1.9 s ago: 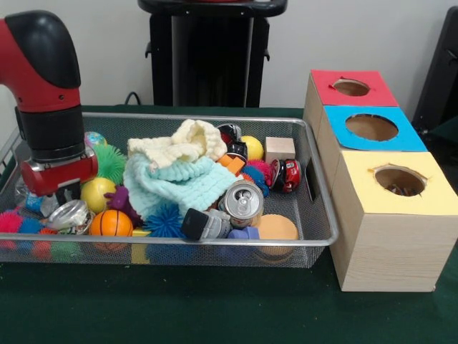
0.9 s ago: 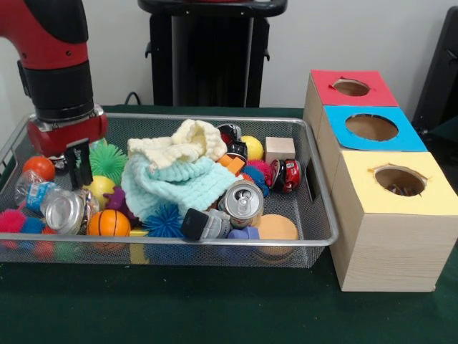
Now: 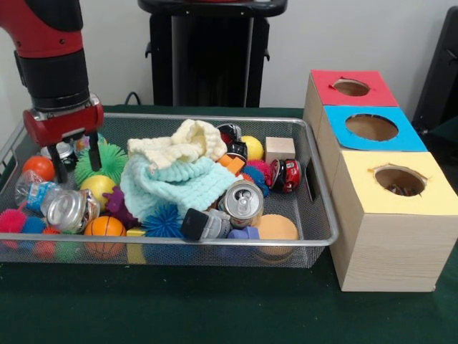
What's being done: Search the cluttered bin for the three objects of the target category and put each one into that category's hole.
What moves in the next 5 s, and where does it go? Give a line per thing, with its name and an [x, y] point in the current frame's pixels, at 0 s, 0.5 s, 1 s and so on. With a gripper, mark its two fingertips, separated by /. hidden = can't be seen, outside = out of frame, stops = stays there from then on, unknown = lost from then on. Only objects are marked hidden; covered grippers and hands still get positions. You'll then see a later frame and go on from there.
gripper: [89, 174]/[66, 184] [79, 177]/[55, 186] [78, 179]/[55, 188] [77, 184]/[53, 194] [74, 189]/[51, 200] [74, 189]/[51, 200] [69, 198]/[45, 209] [62, 216]/[38, 227] stops

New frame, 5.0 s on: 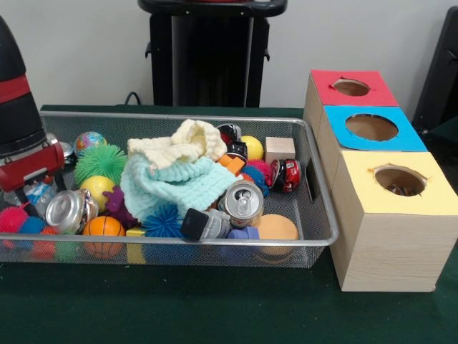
crushed clear plastic bottle with blue label: [33, 195] [51, 158] [54, 129] [83, 92] [153, 47] [244, 23] [326, 6] [315, 16] [293, 49] [297, 56] [303, 53]
gripper: [61, 214]/[40, 225] [73, 169]/[53, 182] [75, 138]/[56, 150] [97, 98]/[78, 110] [176, 59]/[156, 66] [261, 37]/[238, 41] [332, 20]/[308, 22] [317, 33]/[293, 33] [295, 72]/[273, 69] [300, 77]/[279, 74] [310, 67]/[290, 64]

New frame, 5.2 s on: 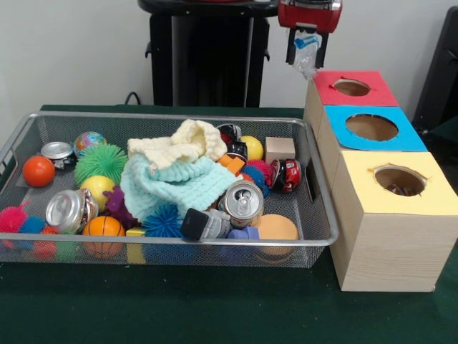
crushed clear plastic bottle with blue label: [306, 51] [326, 42] [331, 24] [317, 37] [314, 53] [316, 59] [321, 59] [342, 59] [374, 32] [363, 40] [357, 57]
gripper: [309, 68]/[290, 65] [329, 57]/[309, 54] [334, 41]/[314, 38] [319, 51]/[299, 48] [316, 72]/[296, 68] [318, 76]/[298, 72] [318, 77]/[298, 73] [346, 75]/[325, 72] [380, 49]/[356, 46] [365, 59]/[340, 57] [361, 76]/[337, 73]

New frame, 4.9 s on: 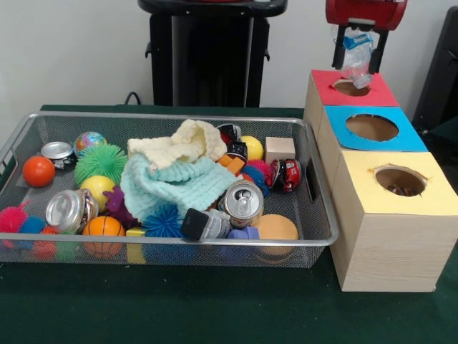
crushed clear plastic bottle with blue label: [356, 55] [364, 64] [360, 80] [354, 96] [356, 98] [365, 97] [377, 98] stops
gripper: [360, 74]/[336, 71] [369, 83]/[345, 80] [364, 98]/[341, 95] [357, 117]/[334, 113] [358, 117]/[335, 113] [369, 115]/[346, 112] [386, 114]/[361, 111] [380, 119]/[354, 115] stops

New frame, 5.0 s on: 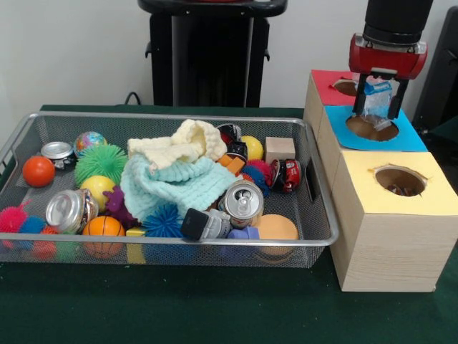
crushed clear plastic bottle with blue label: [376, 100] [373, 103] [369, 108] hidden hidden hidden hidden hidden hidden hidden hidden
gripper: [379, 119]/[356, 115] [384, 119]/[360, 115] [394, 117]/[366, 114] [395, 115]/[367, 112] [396, 115]/[367, 112] [369, 105]/[341, 102] [282, 95]/[256, 91] [205, 101]/[182, 96] [205, 117]/[182, 114] [221, 124]/[198, 123] [213, 129]/[190, 129]

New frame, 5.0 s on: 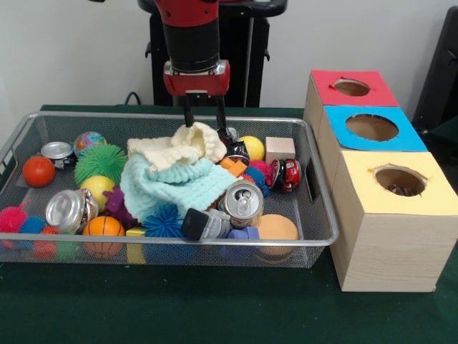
cream knitted cloth: [179, 147] [177, 146] [177, 146] [178, 147] [178, 148] [175, 155] [168, 173] [167, 176] [167, 172] [161, 174] [156, 176]
mint knitted cloth: [175, 186] [175, 186] [175, 185] [175, 185] [175, 185] [173, 189] [167, 194] [165, 196] [165, 198] [163, 199] [161, 201]
gripper: [213, 129]/[190, 129] [200, 143]/[177, 143] [205, 154]/[183, 156] [207, 160]/[185, 163] [207, 161]/[185, 163] [206, 154]/[183, 158] [207, 149]/[183, 154] [208, 160]/[183, 165] [200, 187]/[177, 192] [193, 189]/[170, 194] [191, 176]/[168, 181]

